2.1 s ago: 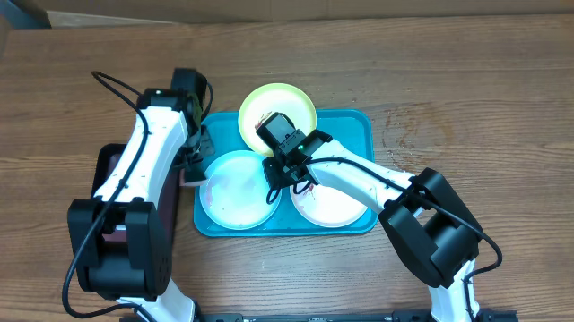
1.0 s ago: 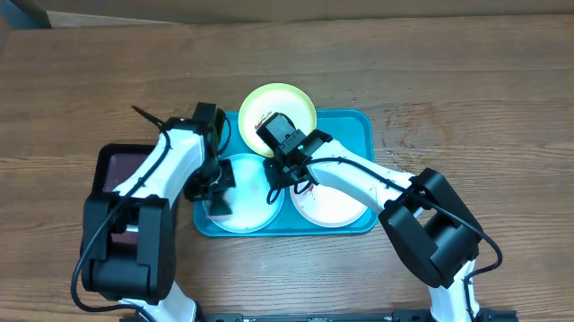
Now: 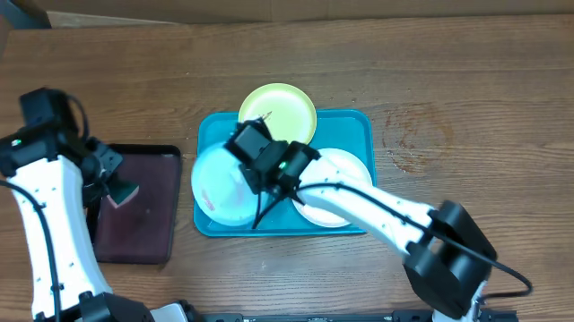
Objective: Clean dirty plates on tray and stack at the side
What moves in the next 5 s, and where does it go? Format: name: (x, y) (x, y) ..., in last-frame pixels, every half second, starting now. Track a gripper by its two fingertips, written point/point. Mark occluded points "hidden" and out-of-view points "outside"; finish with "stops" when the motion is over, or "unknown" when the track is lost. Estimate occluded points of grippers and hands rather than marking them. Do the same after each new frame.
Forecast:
light blue plate: (229, 183) (235, 172) (241, 161) (244, 153) (288, 126) (365, 105) (408, 121) (417, 124) stops
yellow plate: (277, 120) (277, 120) (277, 120) (277, 120) (277, 120) (277, 120) (277, 120) (277, 120) (277, 120) (274, 120) (261, 134)
green and pink sponge: (123, 192) (127, 194) (130, 195) stops
robot's left gripper: (108, 182)/(108, 182) (118, 187)/(118, 187) (118, 187)/(118, 187) stops
robot's right gripper: (264, 162)/(264, 162) (261, 140)/(261, 140) (265, 134)/(265, 134) (264, 139)/(264, 139) (324, 113)/(324, 113) (437, 120)/(437, 120) (447, 132)/(459, 141) (352, 110)/(381, 115) (306, 116)/(336, 122) (301, 127)/(315, 131) (299, 134)/(299, 134)

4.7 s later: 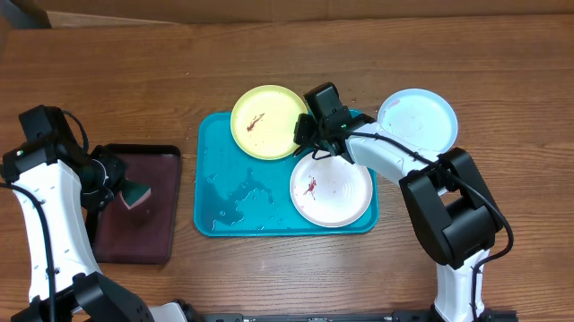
yellow plate: (269, 122) (256, 142) (241, 171) (240, 177) (242, 177) (244, 178) (242, 180) stops
green and pink sponge: (135, 194) (135, 194) (159, 178) (187, 176) (216, 178) (245, 179) (237, 181) (229, 183) (251, 192) (240, 195) (241, 179)
robot's left gripper: (122, 185)/(122, 185) (122, 185)/(122, 185) (143, 168)/(143, 168) (206, 154)/(206, 154) (229, 155)/(229, 155) (243, 169)/(243, 168) (237, 174)/(237, 174) (226, 165)/(226, 165) (247, 184)/(247, 184) (218, 189)/(219, 189) (192, 173)/(193, 173)
robot's right gripper: (299, 131)/(307, 133) (294, 138)/(294, 138) (277, 157)/(278, 157) (283, 162)/(284, 162) (281, 164)/(281, 164) (280, 163)/(281, 163) (279, 164)/(280, 164) (277, 166)/(278, 166) stops

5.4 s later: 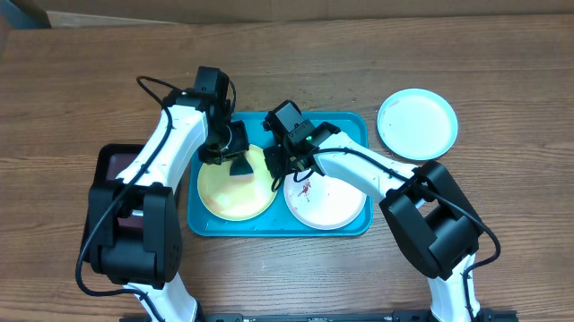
yellow plate: (238, 182) (238, 182) (238, 180) (239, 176) (242, 146) (244, 126) (251, 126) (291, 108) (350, 86) (405, 73) (416, 71)
green and pink sponge: (241, 167) (235, 193) (194, 189) (157, 174) (139, 187) (143, 194) stops
robot's left gripper: (238, 156)/(238, 156) (230, 185)/(231, 185) (184, 178)/(184, 178) (140, 160)/(141, 160) (119, 176)/(119, 176) (130, 186)/(130, 186) stops
robot's right gripper: (276, 163)/(276, 163) (276, 164)/(276, 164) (276, 164)/(276, 164) (277, 158)/(277, 158) (267, 118)/(267, 118) (250, 111)/(250, 111) (255, 112)/(255, 112) (324, 95)/(324, 95) (422, 84)/(422, 84) (467, 115)/(467, 115) (428, 85)/(447, 97)

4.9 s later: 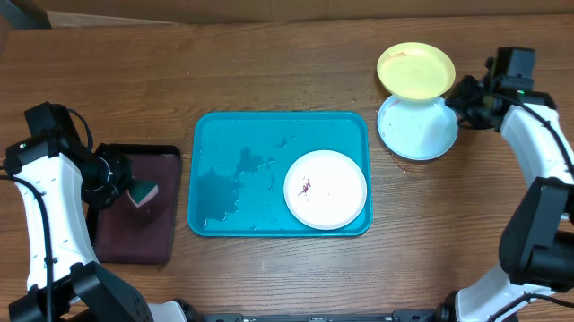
yellow plate: (416, 71) (416, 71) (416, 71) (417, 82) (419, 98) (419, 111) (418, 121) stops
robot's right gripper: (444, 94)/(458, 104) (414, 80)/(428, 87) (424, 92)/(424, 92) (422, 111)/(422, 111) (426, 130)/(426, 130) (422, 150)/(422, 150) (402, 151)/(403, 151) (342, 168)/(363, 164) (342, 166)/(362, 159) (344, 182)/(360, 177) (348, 198)/(358, 196)

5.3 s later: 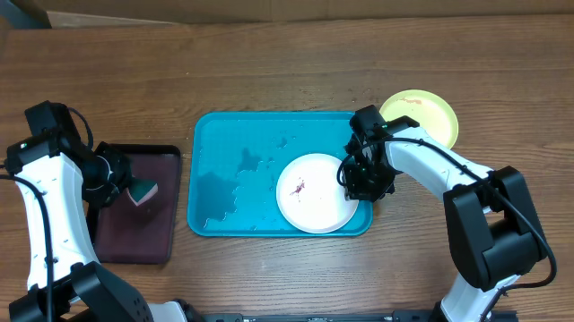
white plate: (317, 193) (303, 183) (282, 181) (265, 186) (268, 181) (268, 178) (266, 178) (261, 178) (257, 178) (256, 177) (261, 178)
green and pink sponge: (142, 191) (154, 187) (186, 178) (229, 168) (243, 171) (256, 175) (265, 182) (268, 187) (243, 182) (226, 179) (248, 182)
robot's left gripper: (129, 182)/(129, 182) (131, 181)/(131, 181) (178, 162)/(178, 162) (232, 156)/(233, 156) (246, 160)/(246, 160) (252, 162)/(253, 162) (274, 176)/(274, 176) (260, 176)/(260, 176) (228, 171)/(228, 171) (214, 157)/(214, 157) (252, 161)/(253, 161)
robot's right gripper: (348, 199)/(357, 199) (347, 197)/(347, 197) (314, 179)/(314, 179) (308, 182)/(308, 182) (309, 164)/(309, 164) (306, 175)/(306, 175) (305, 173)/(305, 173) stops

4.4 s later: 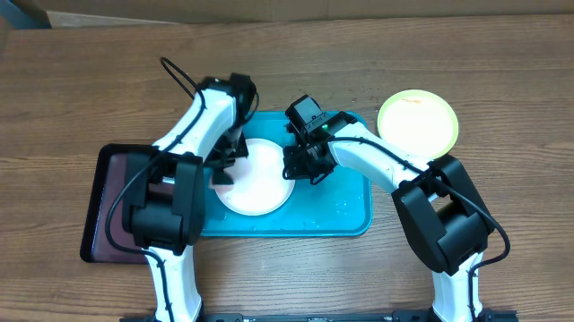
white plate: (255, 177) (260, 178) (263, 178) (264, 175) (266, 172) (271, 156) (276, 139) (269, 135) (300, 125) (341, 112) (393, 102)
green and pink sponge: (222, 178) (243, 181) (241, 182) (202, 179) (163, 175) (143, 188) (140, 204) stops
robot's left gripper: (214, 167)/(215, 167) (248, 152)/(249, 152) (249, 174)/(249, 174) (206, 176)/(206, 176) (161, 139)/(161, 139) (129, 181)/(129, 181) (125, 202)/(125, 201) stops
robot's right gripper: (296, 174)/(296, 174) (302, 172)/(302, 172) (303, 172)/(303, 172) (299, 176)/(299, 176) (303, 172)/(303, 172) (306, 140)/(306, 140) (306, 124)/(306, 124) (282, 131)/(282, 131) (281, 131)/(281, 131) (336, 113)/(336, 113) (439, 117)/(439, 117)

